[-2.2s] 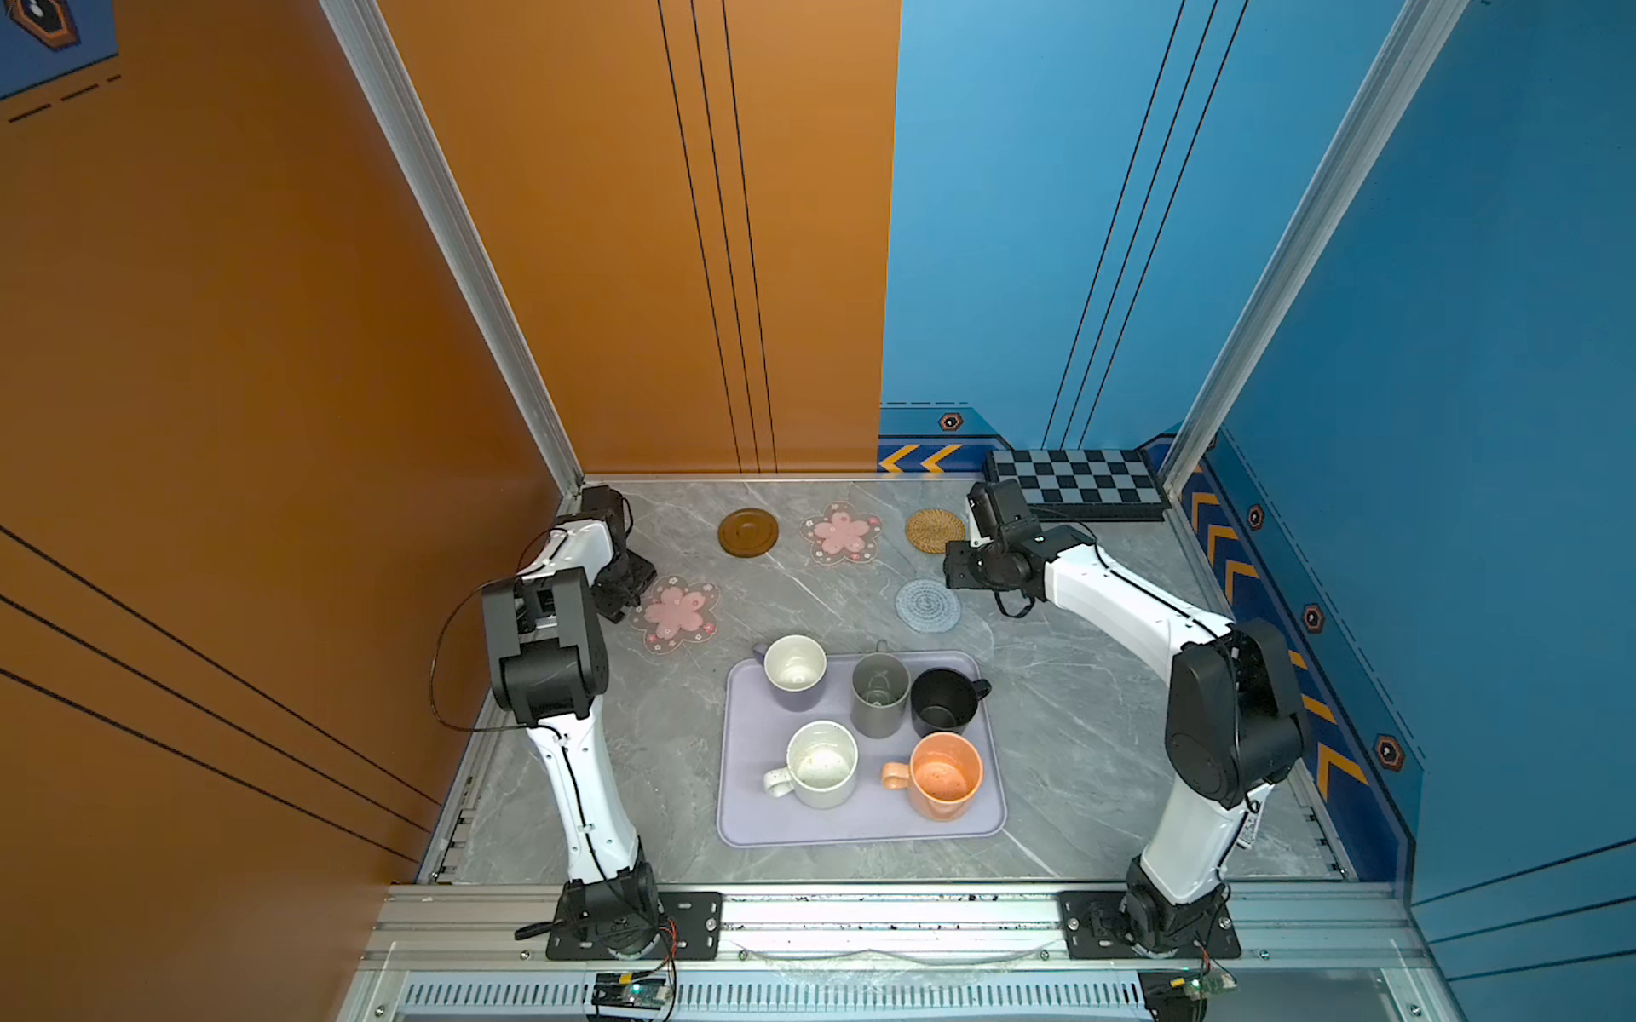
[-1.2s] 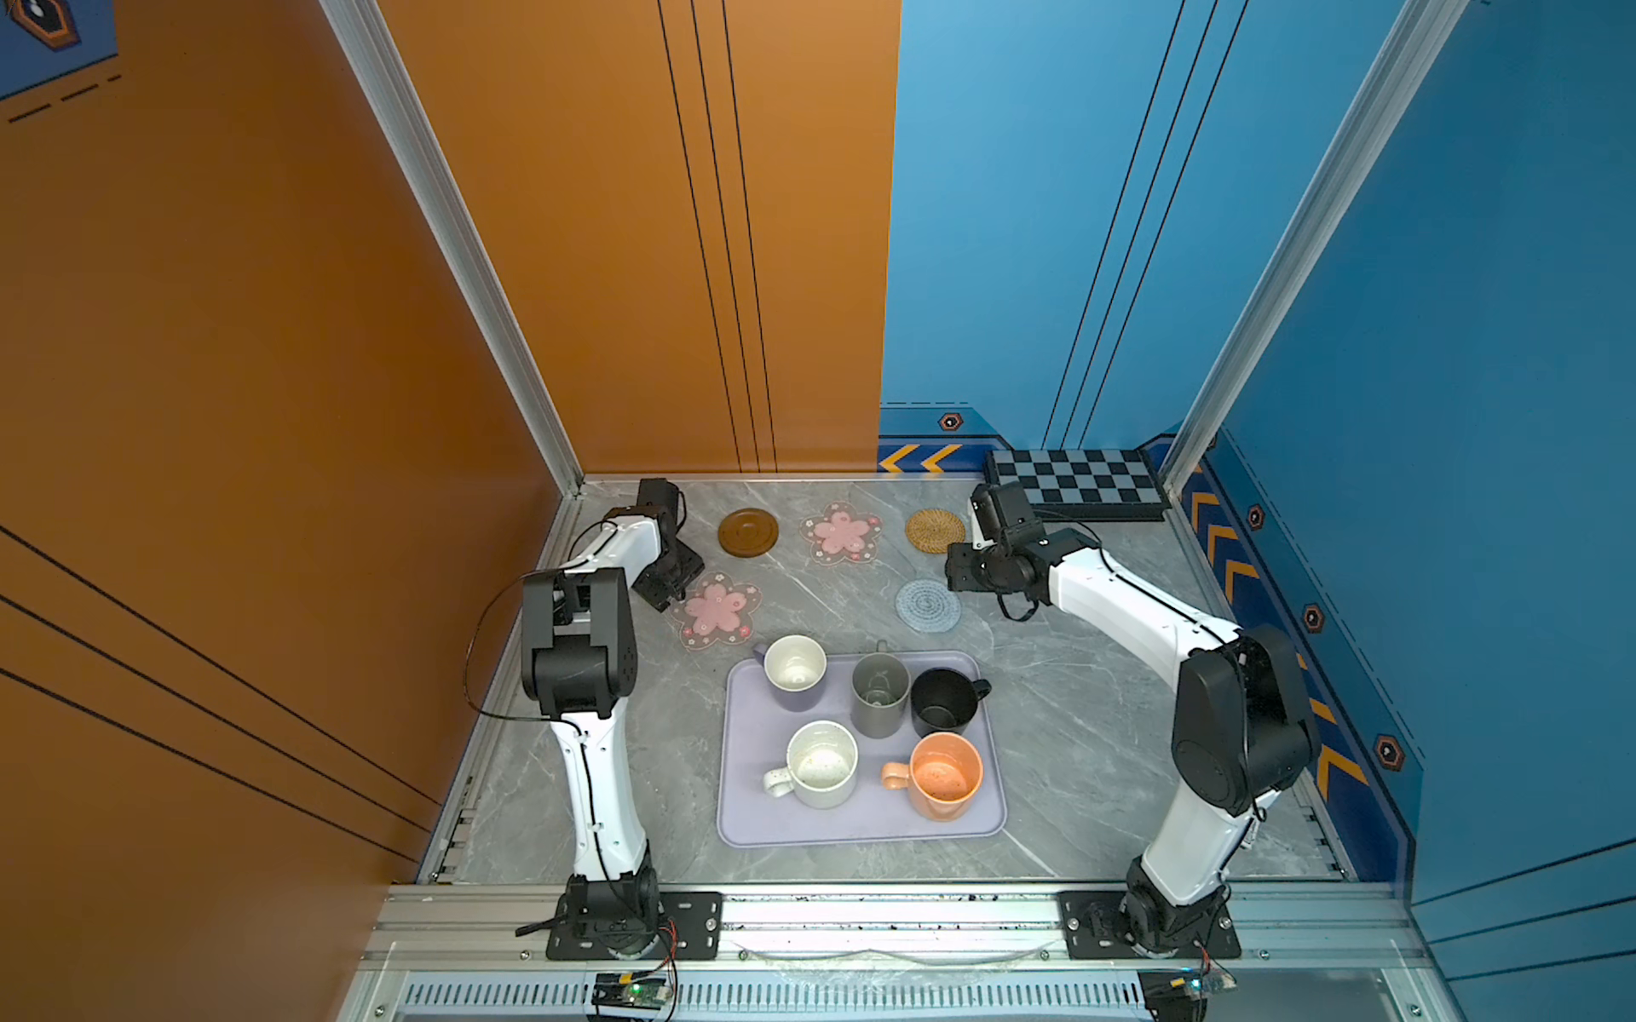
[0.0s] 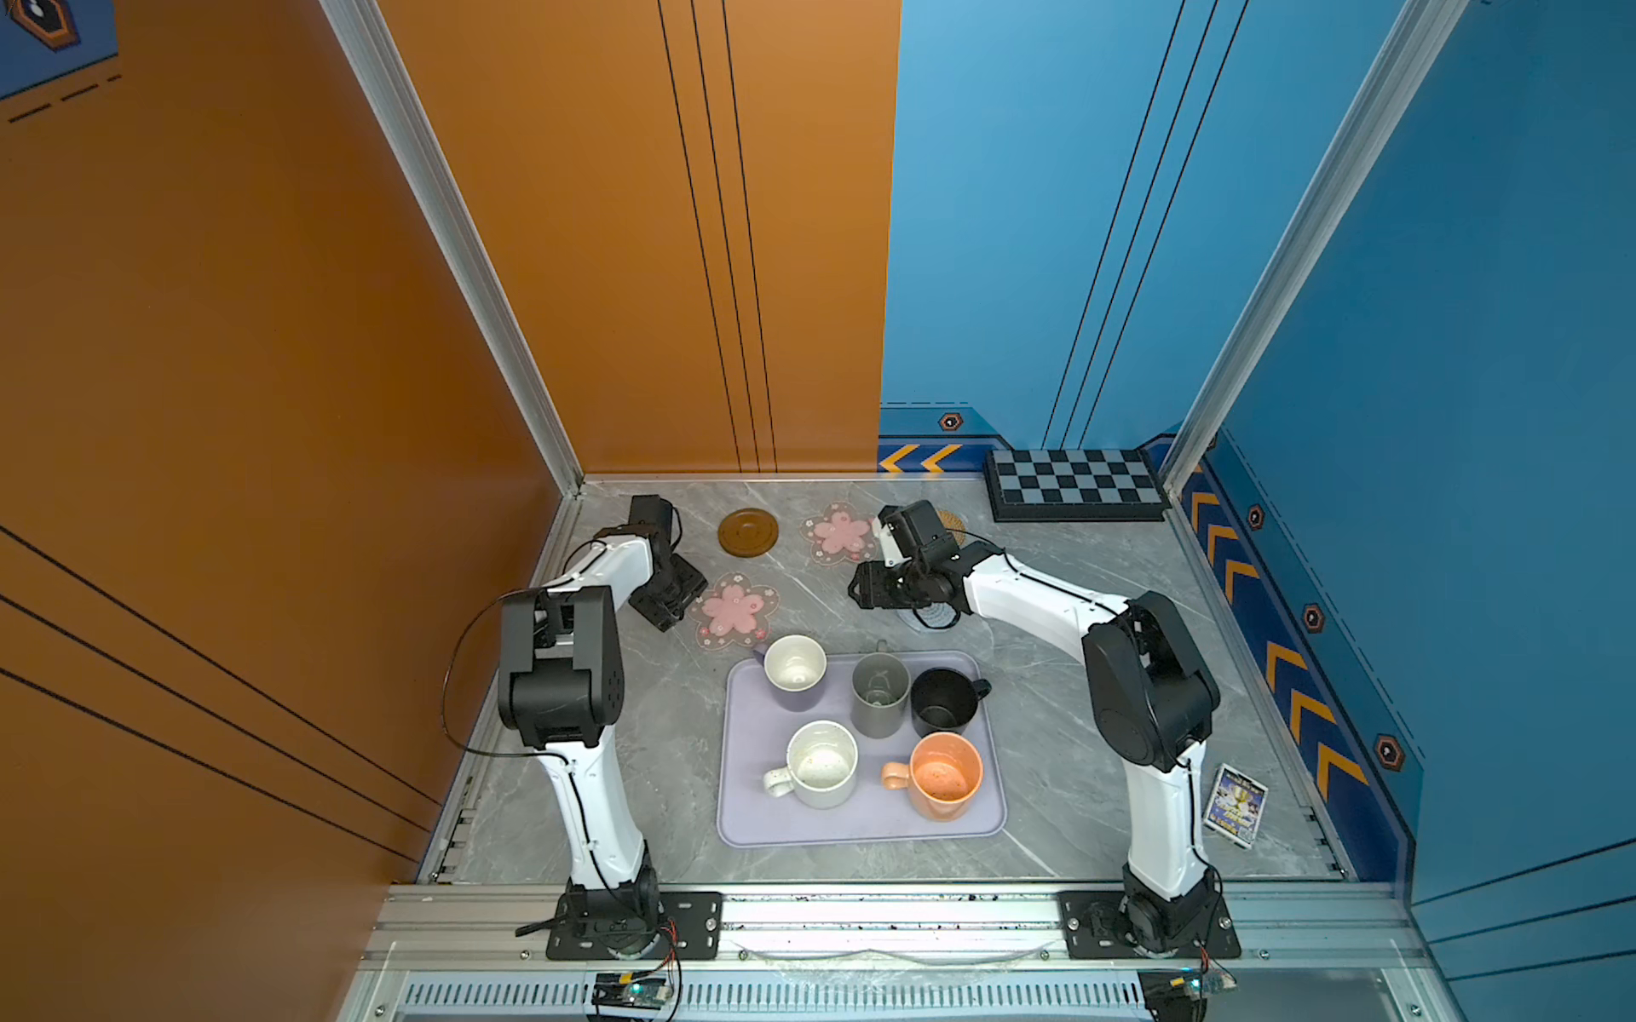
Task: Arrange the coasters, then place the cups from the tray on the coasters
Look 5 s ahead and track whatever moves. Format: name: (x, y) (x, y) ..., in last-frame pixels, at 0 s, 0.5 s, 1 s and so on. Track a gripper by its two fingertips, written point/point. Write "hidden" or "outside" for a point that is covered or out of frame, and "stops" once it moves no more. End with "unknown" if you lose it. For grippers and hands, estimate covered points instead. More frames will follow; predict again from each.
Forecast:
pink flower coaster: (734, 611) (750, 609) (766, 608) (778, 606) (788, 604) stops
robot's left gripper: (675, 620)/(697, 596) (700, 608)/(721, 584) (736, 606)/(758, 584) (748, 607)/(771, 585) (758, 606)/(779, 583) (769, 602)/(788, 578) (769, 604)/(788, 579) (765, 610)/(784, 585) stops
robot's right gripper: (849, 591)/(880, 592) (823, 608)/(853, 607) (815, 608)/(844, 609) (803, 611)/(832, 614) (806, 606)/(835, 611) (817, 588)/(845, 595) stops

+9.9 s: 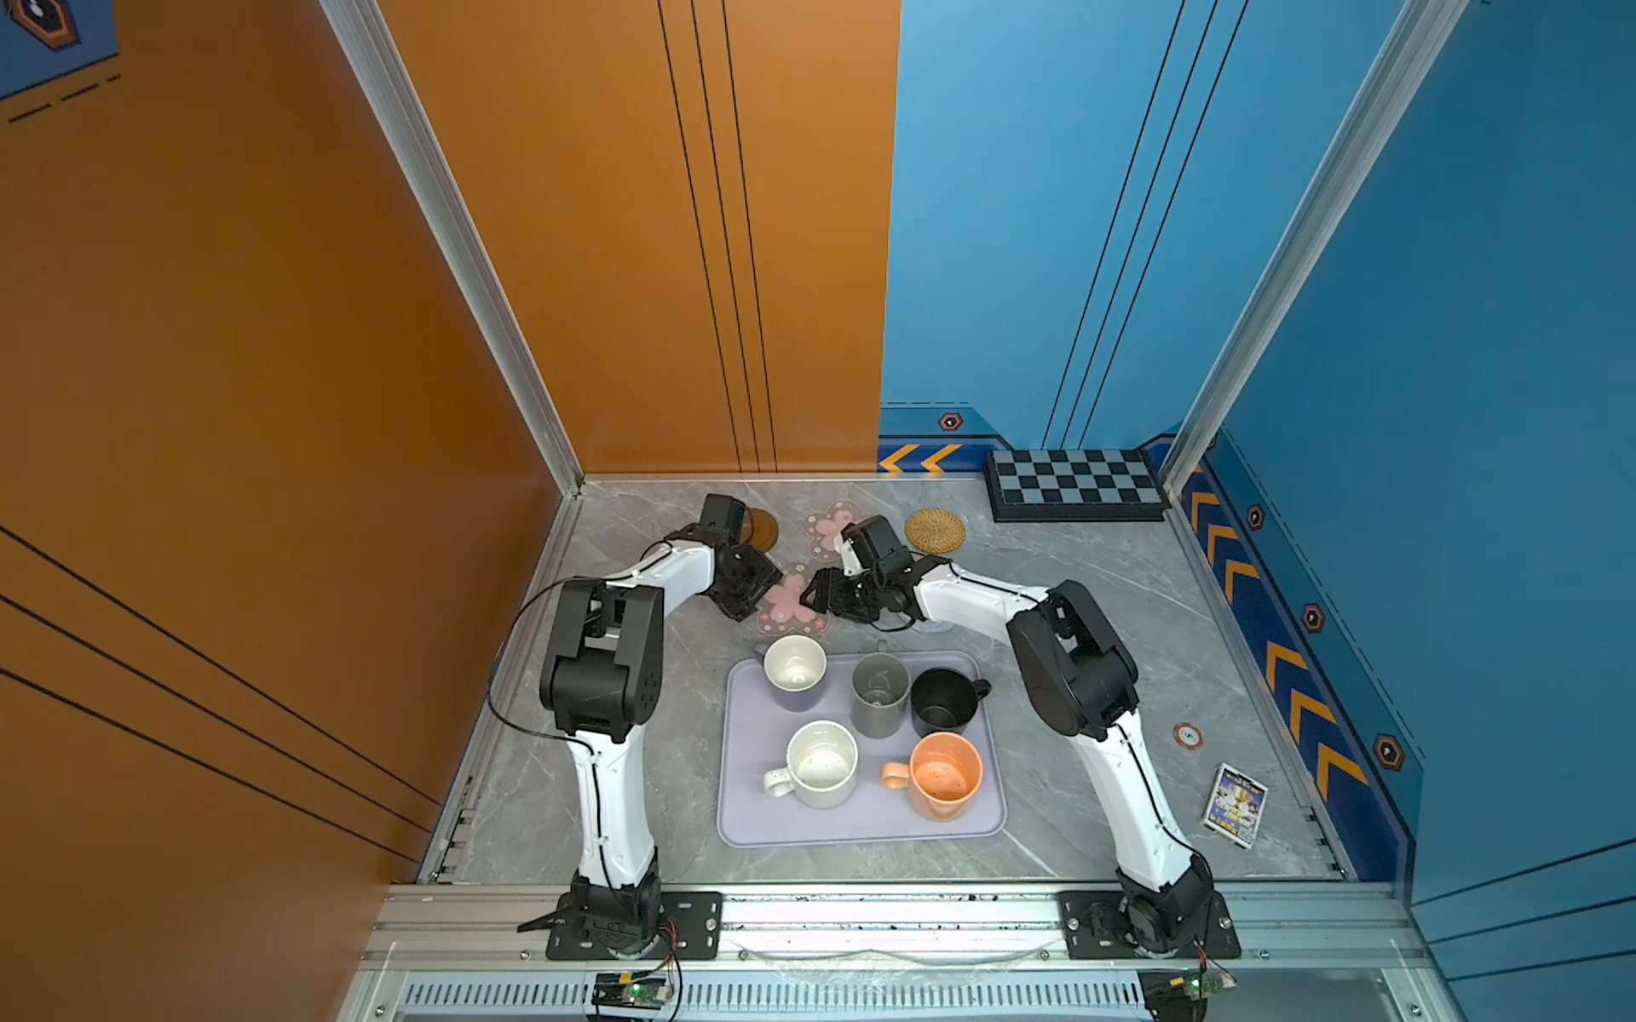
robot's left gripper: (756, 606)/(778, 582) (732, 596)/(755, 572) (700, 604)/(733, 588) (682, 655)/(719, 642) (689, 671)/(727, 659) (688, 670)/(726, 657) (690, 674)/(727, 661) (695, 675)/(733, 662) (706, 678)/(744, 666) stops
robot's right gripper: (802, 600)/(829, 607) (822, 592)/(851, 600) (897, 567)/(932, 568) (986, 632)/(1031, 629) (1007, 677)/(1054, 676) (984, 662)/(1028, 663) (976, 682)/(1019, 682) (979, 723)/(1023, 720) (988, 715)/(1033, 711) (975, 736)/(1017, 724) (962, 746)/(1002, 731)

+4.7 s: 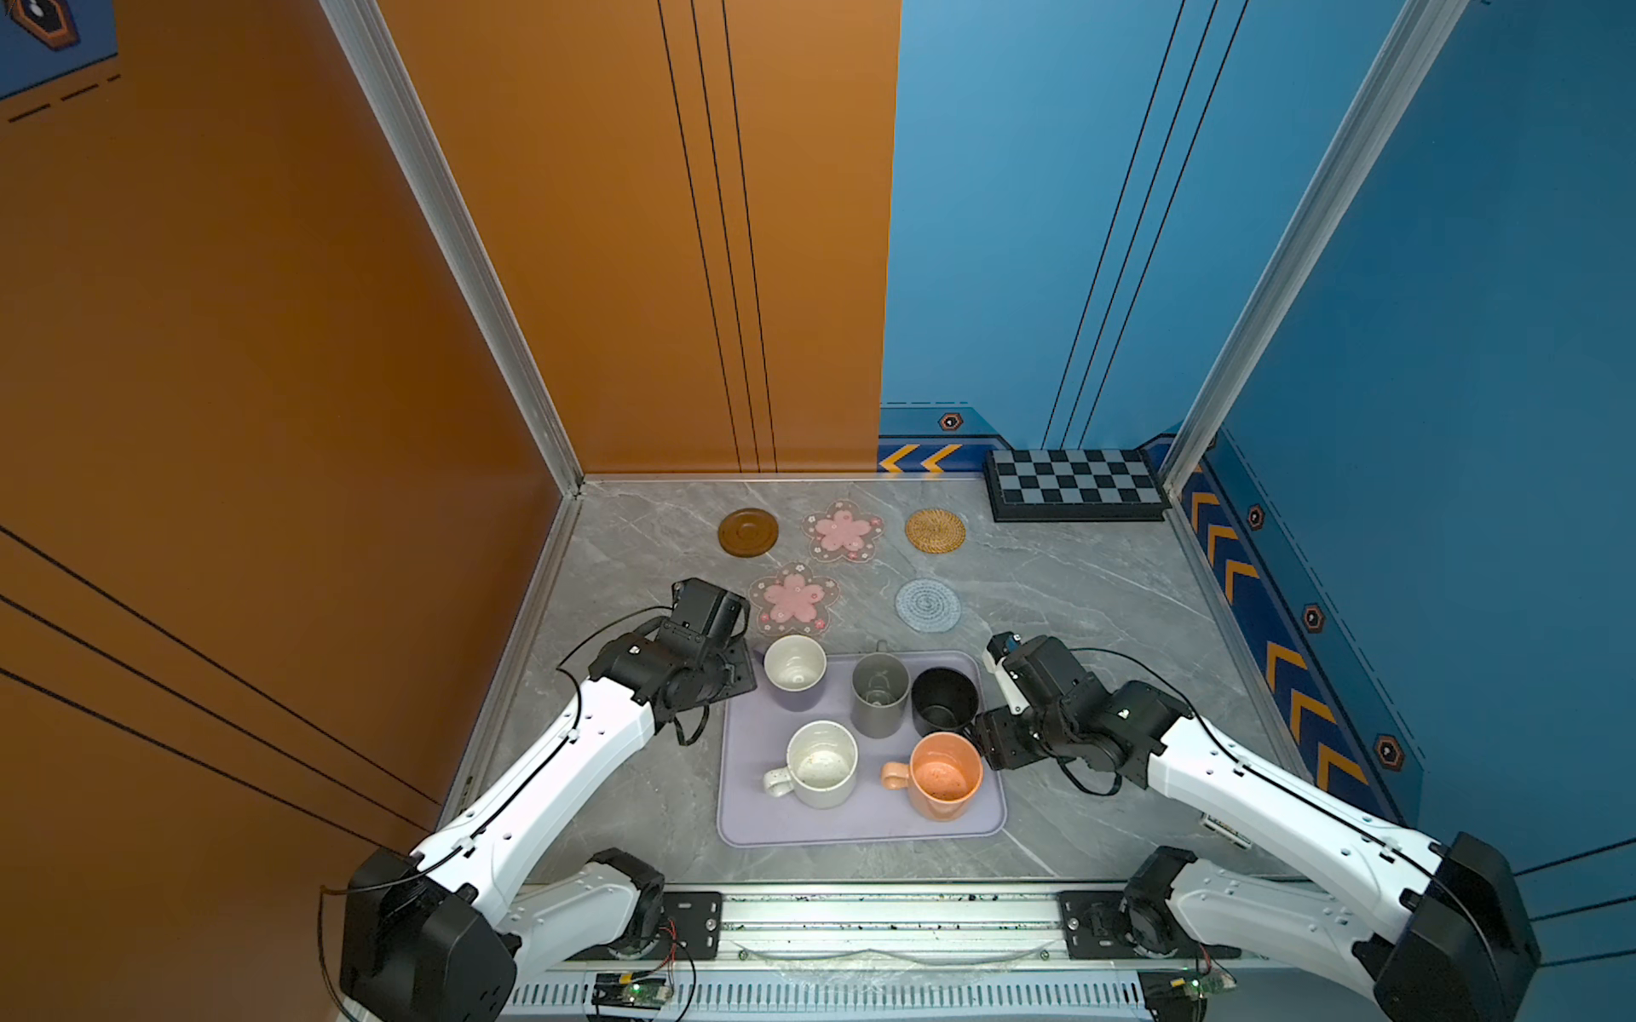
black mug: (943, 700) (943, 700) (943, 699) (941, 698) (951, 695) (961, 692) (984, 670) (1003, 646) (1005, 612) (970, 561) (937, 522)
robot's left gripper: (707, 679)/(746, 668) (707, 680)/(746, 668) (708, 683)/(746, 671) (707, 685)/(745, 673) (706, 689)/(744, 677) (705, 690)/(743, 678) (709, 612)/(749, 602) (761, 551)/(797, 543) (758, 531)/(793, 521) (737, 524)/(770, 512) (702, 543)/(735, 529)
robot's right gripper: (974, 739)/(1015, 726) (957, 752)/(996, 735) (953, 745)/(982, 731) (951, 746)/(970, 737) (953, 739)/(960, 736) (970, 740)/(978, 737) (988, 719)/(997, 716) (1013, 701)/(1022, 699) (1012, 663)/(1021, 661) (981, 614)/(989, 612) (933, 546)/(940, 545)

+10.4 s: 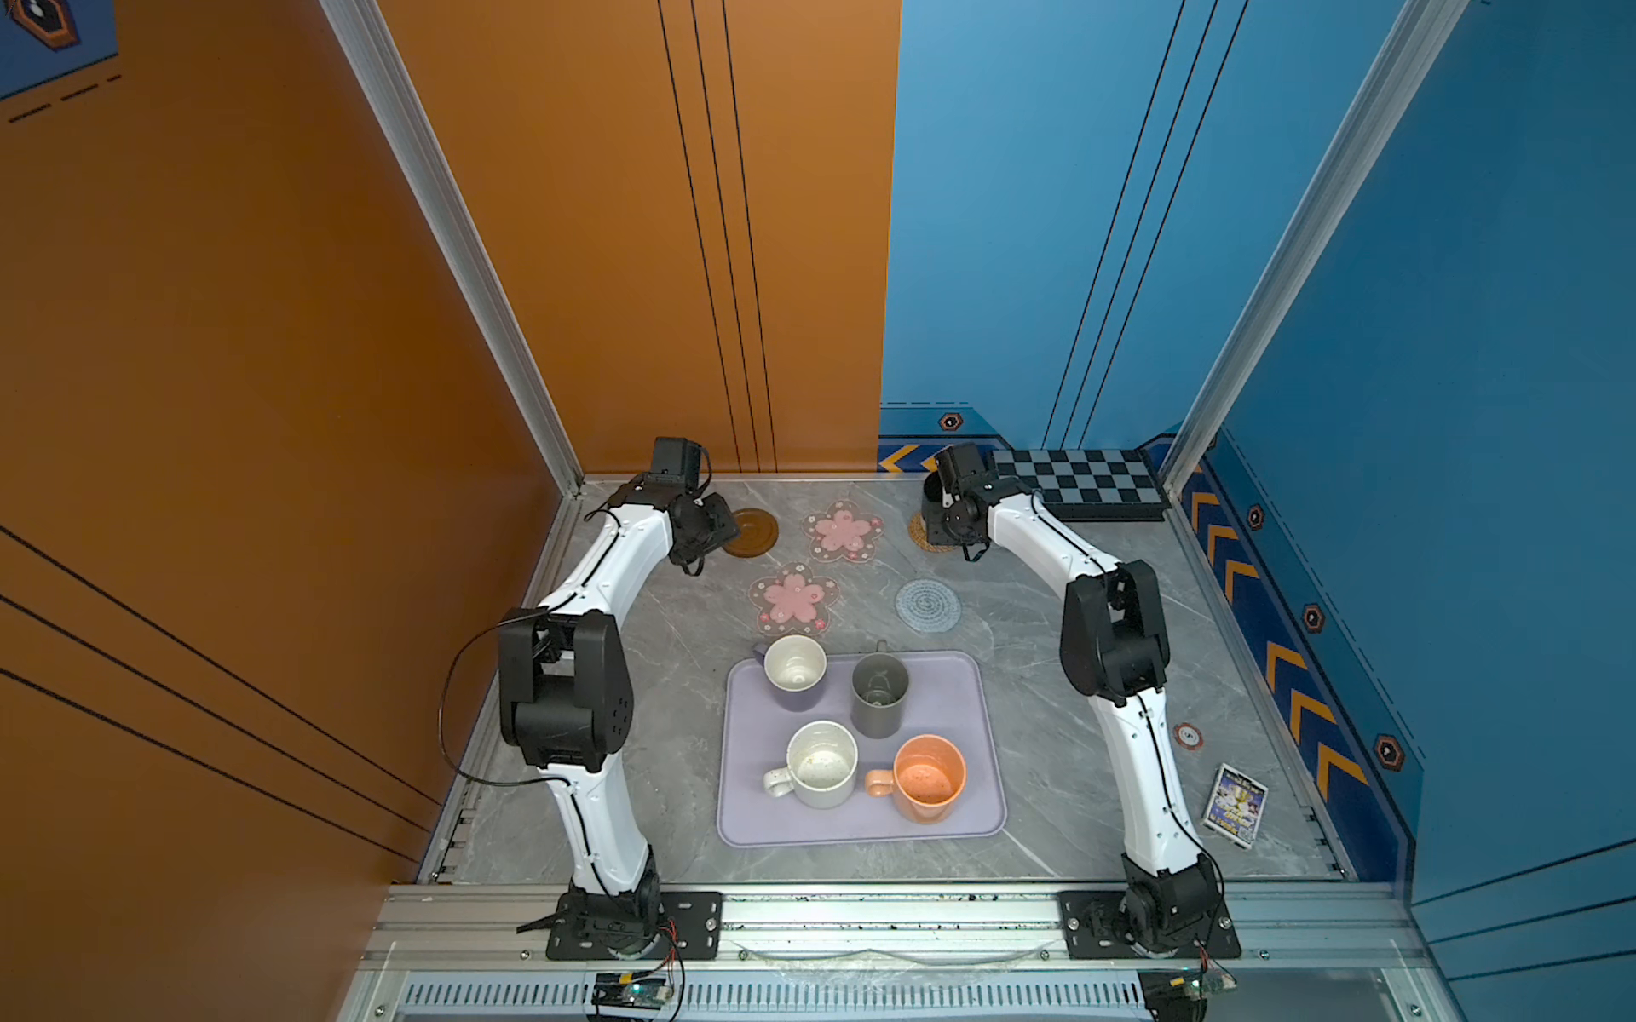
robot's left gripper: (704, 545)/(733, 529) (704, 545)/(733, 529) (700, 540)/(729, 524) (701, 581)/(736, 570) (703, 667)/(743, 661) (698, 734)/(741, 736) (730, 768)/(771, 785) (758, 772)/(795, 793) (763, 784)/(800, 805) (773, 789)/(808, 811) (799, 798)/(822, 814)
robot's right gripper: (942, 530)/(948, 530) (936, 519)/(952, 520) (935, 508)/(957, 509) (963, 534)/(993, 533) (1010, 632)/(1047, 630) (1031, 645)/(1071, 648) (1020, 655)/(1061, 658) (1011, 657)/(1051, 659) stops

